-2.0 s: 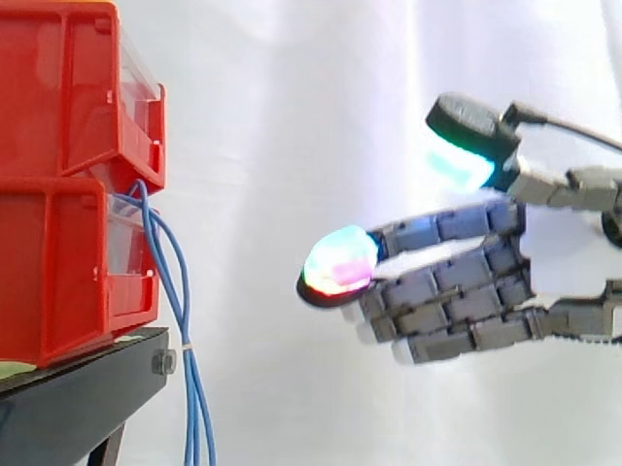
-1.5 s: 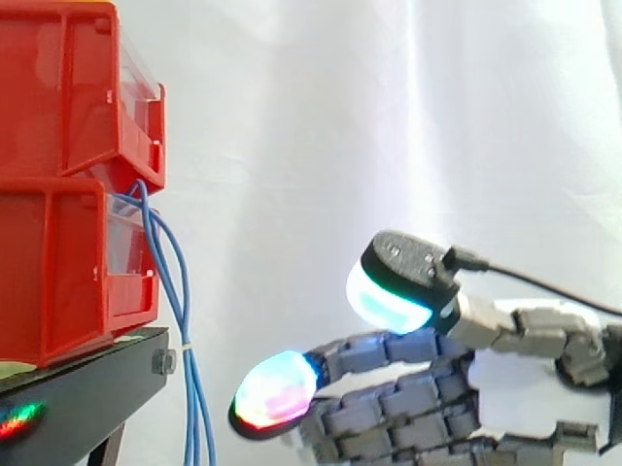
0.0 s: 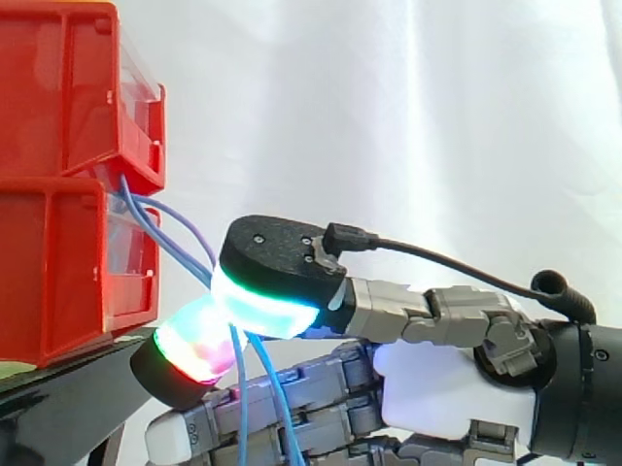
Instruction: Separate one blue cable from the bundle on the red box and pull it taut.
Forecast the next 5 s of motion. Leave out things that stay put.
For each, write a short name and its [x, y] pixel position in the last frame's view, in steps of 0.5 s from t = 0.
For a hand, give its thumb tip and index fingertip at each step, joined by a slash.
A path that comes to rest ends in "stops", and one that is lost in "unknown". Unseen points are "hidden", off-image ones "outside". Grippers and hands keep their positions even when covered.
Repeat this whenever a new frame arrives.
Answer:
blue cable: [225, 301] [230, 302] [267, 279] [319, 247] [331, 240] [343, 234] [348, 227] [354, 221] [356, 215] [360, 221] [355, 216]
blue cable: [214, 283] [220, 291] [253, 267] [290, 229] [295, 221] [307, 221] [310, 212] [312, 203] [325, 203] [322, 209] [314, 204]
blue cable: [224, 299] [226, 307] [262, 279] [299, 239] [302, 233] [313, 227] [321, 220] [329, 212] [334, 207] stops
small beige tape band: hidden [247, 331] [263, 283] [282, 220] [288, 216] hidden hidden [315, 196] [320, 198] hidden [322, 204]
five-fingered robot hand: [225, 299]/[185, 337] [257, 294]/[211, 363] [270, 268]/[246, 315] [294, 225]/[264, 245] [304, 234]/[269, 235] [294, 196]/[279, 227] [298, 172]/[282, 221] [301, 148]/[284, 214] [294, 160]/[290, 209] [305, 180]/[293, 212] [311, 148]/[288, 210]

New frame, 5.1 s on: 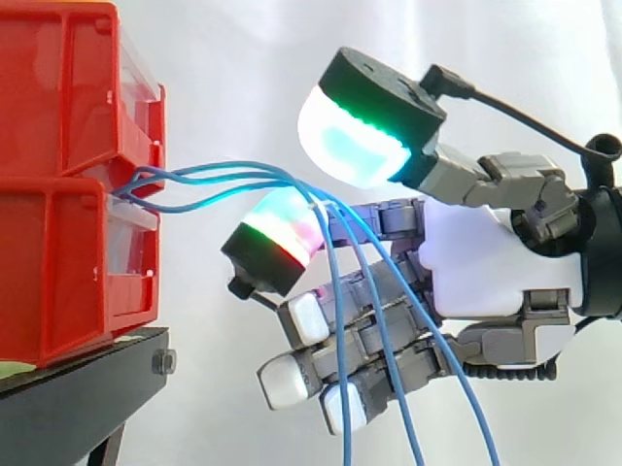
blue cable: [313, 203] [319, 202] [318, 203] [318, 203] [325, 209] [329, 213] [318, 209] [310, 205] [314, 211] [316, 213] [322, 216]
blue cable: [330, 207] [332, 204] [335, 207] [336, 205] [341, 206] [344, 208] [341, 208] [338, 208] [335, 212] [339, 213] [347, 209]
small beige tape band: [322, 204] [327, 202] [326, 208] [328, 213] [337, 217] [342, 222] [330, 226] [325, 229] [329, 238] [330, 240] [337, 251]
five-fingered robot hand: [312, 139]/[287, 210] [297, 158]/[288, 204] [306, 174]/[290, 205] [314, 181]/[293, 205] [306, 173]/[298, 209] [305, 172]/[301, 212] [322, 185]/[297, 209] [314, 153]/[297, 210] [311, 181]/[301, 217] [314, 186]/[305, 217] [317, 180]/[317, 215]

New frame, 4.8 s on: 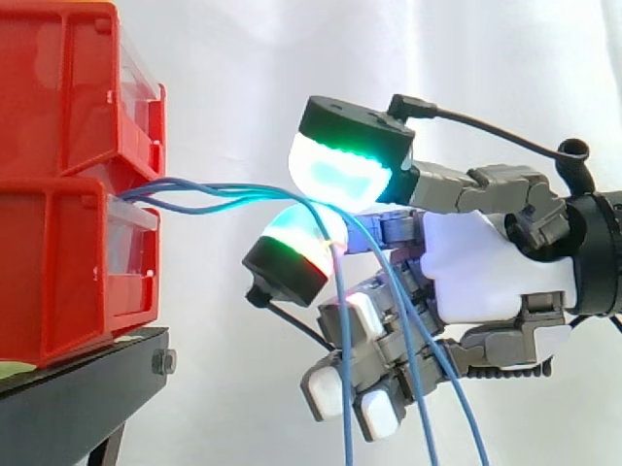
blue cable: [351, 218] [373, 205] [384, 195] [377, 191] [375, 191] [374, 195] [375, 195] [375, 213] [372, 246] [367, 264] [366, 263]
blue cable: [320, 219] [325, 210] [313, 229] [224, 282] [173, 296] [177, 300] [171, 302] [174, 299] [178, 294] stops
blue cable: [342, 213] [355, 204] [344, 222] [248, 283] [181, 312] [184, 313] [186, 313] [188, 312] [191, 310] stops
small beige tape band: [333, 244] [344, 262] [350, 274] hidden [162, 433] [166, 434] [163, 436] [166, 434] [173, 432] [178, 429] [173, 429]
five-fingered robot hand: [304, 181]/[311, 220] [337, 180]/[326, 207] [353, 171]/[335, 199] [346, 163]/[337, 198] [335, 150]/[338, 198] [329, 157]/[339, 203] [334, 170]/[346, 206] [356, 193]/[368, 228] [388, 231]/[398, 266] [401, 254]/[412, 289] [399, 254]/[410, 289]

